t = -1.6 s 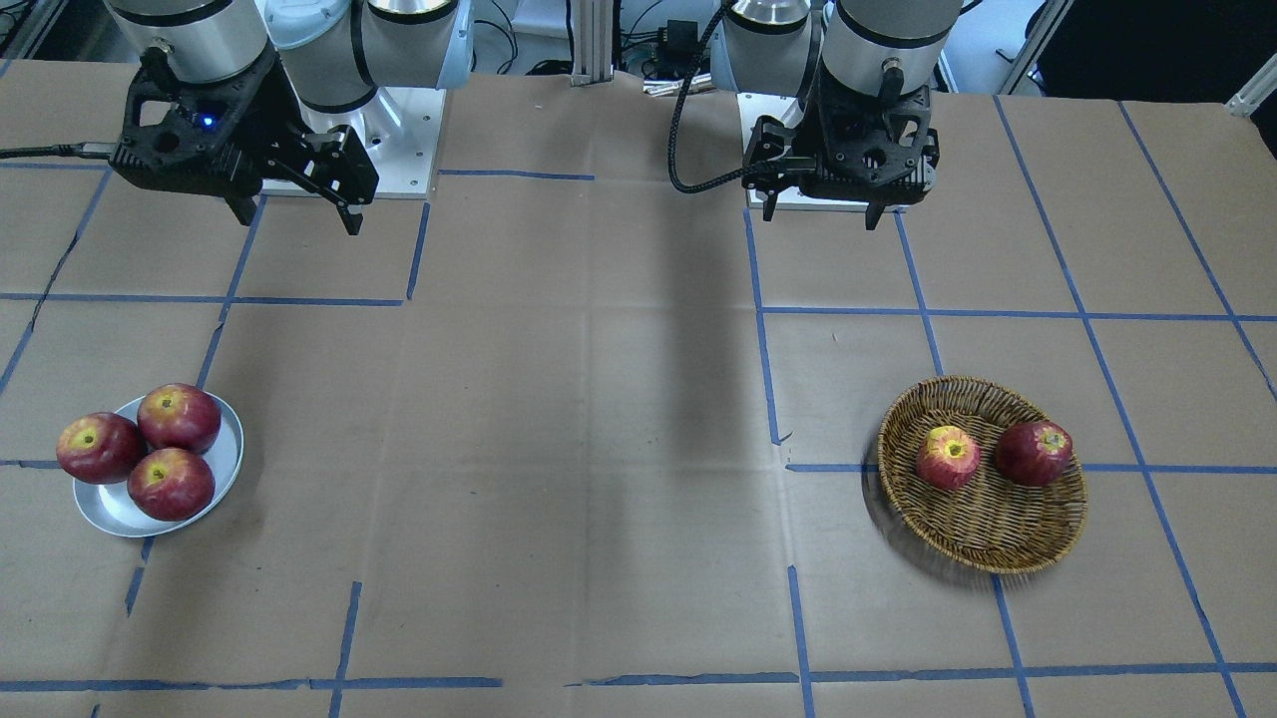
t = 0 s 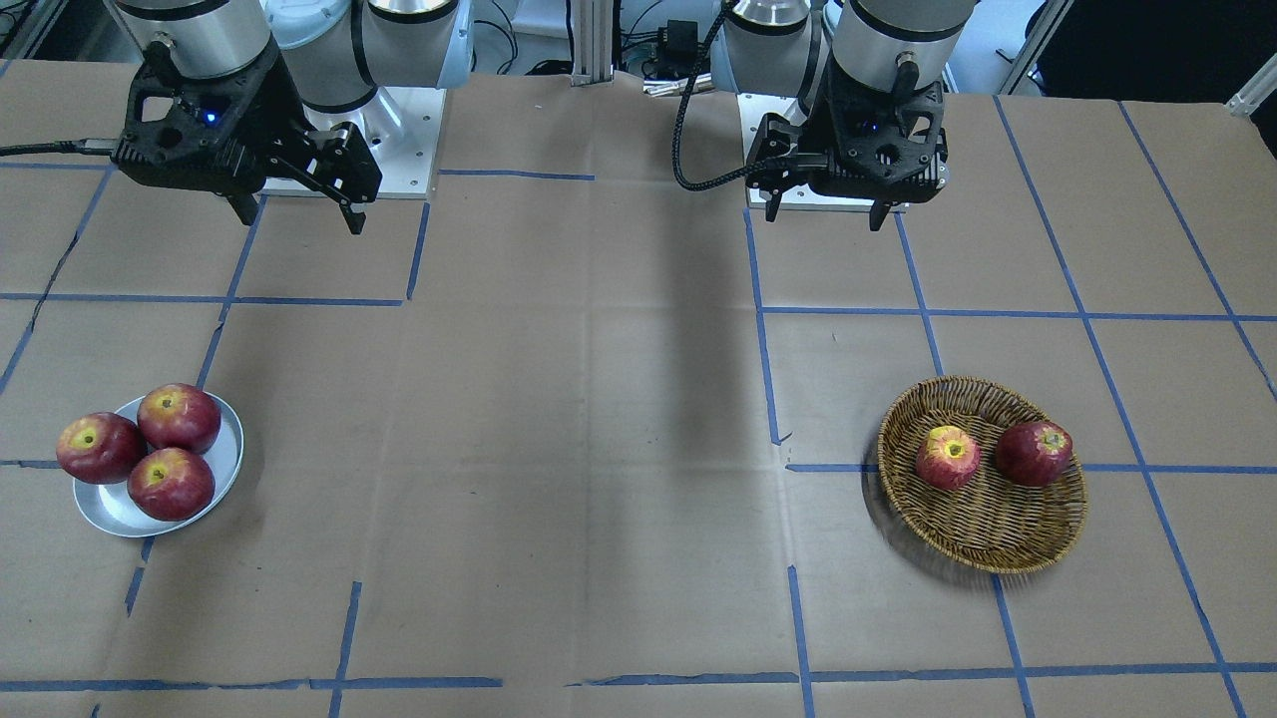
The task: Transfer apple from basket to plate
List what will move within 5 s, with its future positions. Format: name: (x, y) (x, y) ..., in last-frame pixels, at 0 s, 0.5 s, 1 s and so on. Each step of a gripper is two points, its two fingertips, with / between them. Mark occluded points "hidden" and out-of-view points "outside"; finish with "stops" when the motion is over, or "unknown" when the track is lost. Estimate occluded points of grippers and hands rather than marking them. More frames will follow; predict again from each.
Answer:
red-yellow apple: (948, 457) (948, 457) (948, 457) (948, 457) (948, 457) (948, 457) (948, 457) (948, 457) (948, 460) (874, 461) (780, 462)
robot's left gripper: (867, 226)/(773, 217) (872, 257)/(777, 249) (898, 298)/(805, 287) (991, 378)/(905, 357) (1028, 471)/(947, 442) (1006, 471)/(934, 442) (981, 468)/(913, 441) (968, 466)/(905, 441) (960, 468)/(913, 450) (968, 477)/(927, 465) (863, 470)/(817, 464)

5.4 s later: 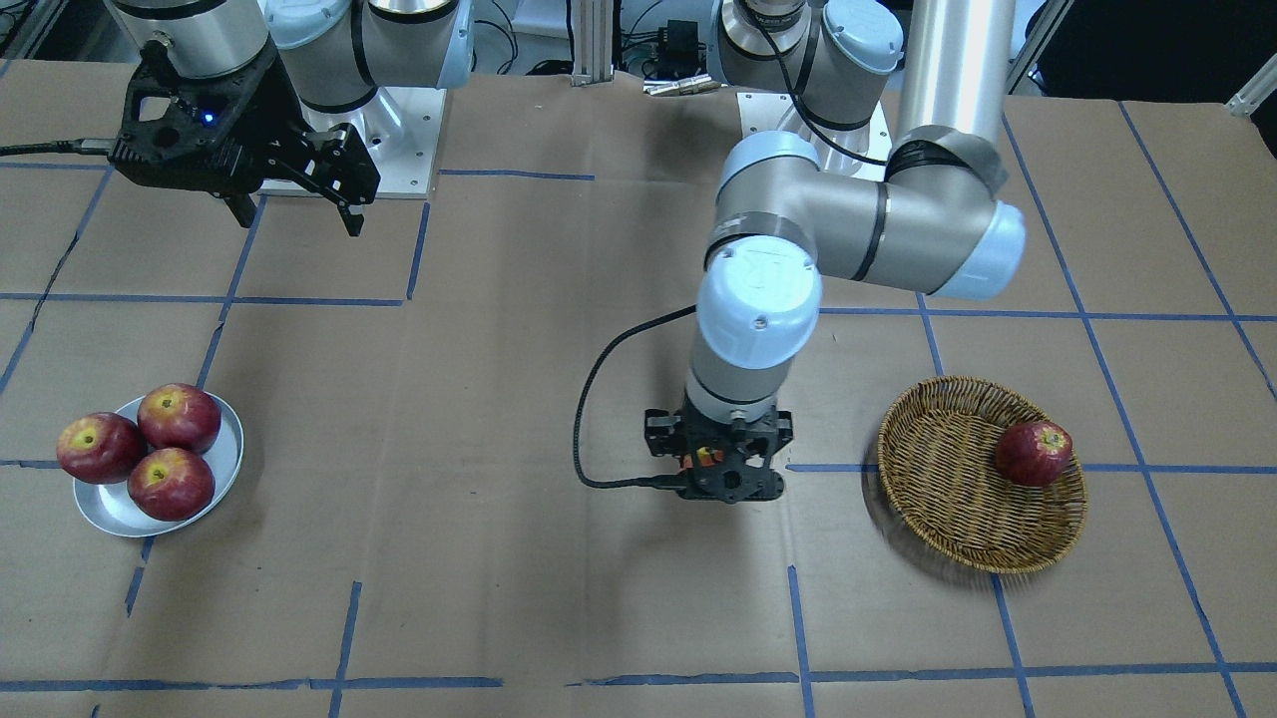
red-yellow apple: (708, 463) (631, 462) (577, 462) stops
robot's left gripper: (734, 460)/(688, 459) (612, 457)/(569, 458) (602, 454)/(561, 455) (601, 465)/(560, 466) (605, 466)/(558, 467) (610, 458)/(536, 458) (689, 415)/(602, 410) (876, 333)/(775, 320) (927, 277)/(825, 264) (910, 248)/(813, 236) (894, 243)/(800, 229)
robot's right gripper: (352, 228)/(255, 219) (352, 227)/(255, 219) (352, 227)/(254, 220) (352, 228)/(254, 220) (353, 228)/(255, 220) (353, 227)/(255, 220) (353, 226)/(255, 219) (349, 225)/(250, 218) (358, 237)/(259, 230) (479, 338)/(386, 333) (587, 423)/(505, 417)

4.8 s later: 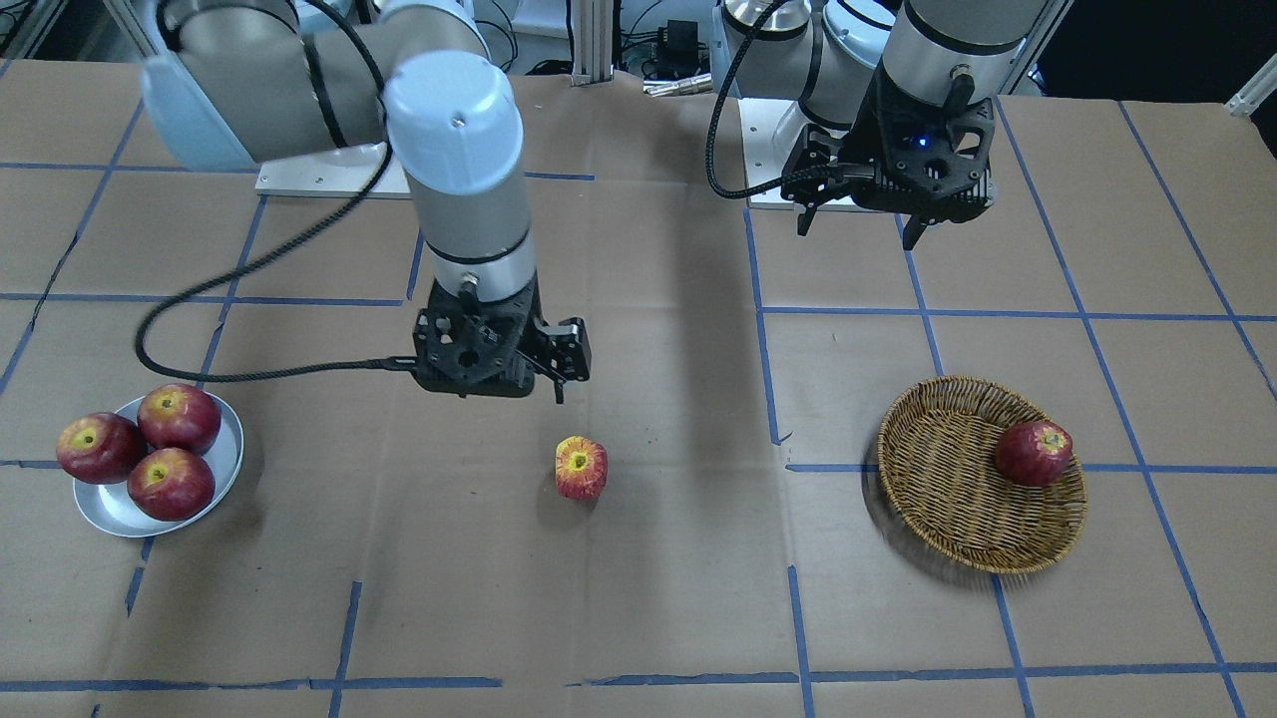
red-yellow apple: (581, 469) (581, 469) (567, 465) (545, 458) (520, 450) (375, 435) (216, 423) (90, 416) (102, 431) (110, 437) (114, 435)
robot's right gripper: (565, 400)/(479, 394) (601, 448)/(523, 441) (621, 470)/(548, 464) (607, 468)/(554, 464) (545, 448)/(498, 445) (287, 396)/(233, 399) (124, 376)/(69, 385) (131, 407)/(80, 417) (143, 425)/(94, 436) (146, 427)/(83, 441) (130, 412)/(36, 432)

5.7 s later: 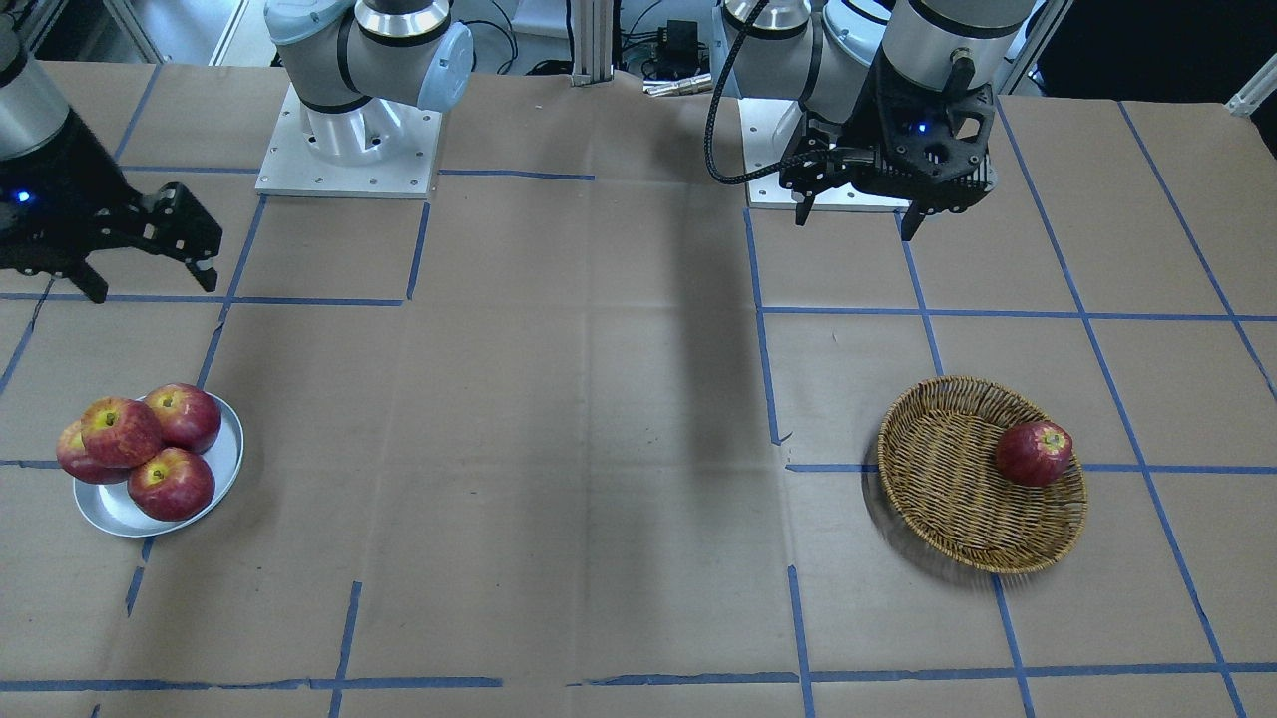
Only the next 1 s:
robot's right gripper: (206, 288)/(105, 299) (320, 226)/(219, 227) (338, 217)/(239, 216)

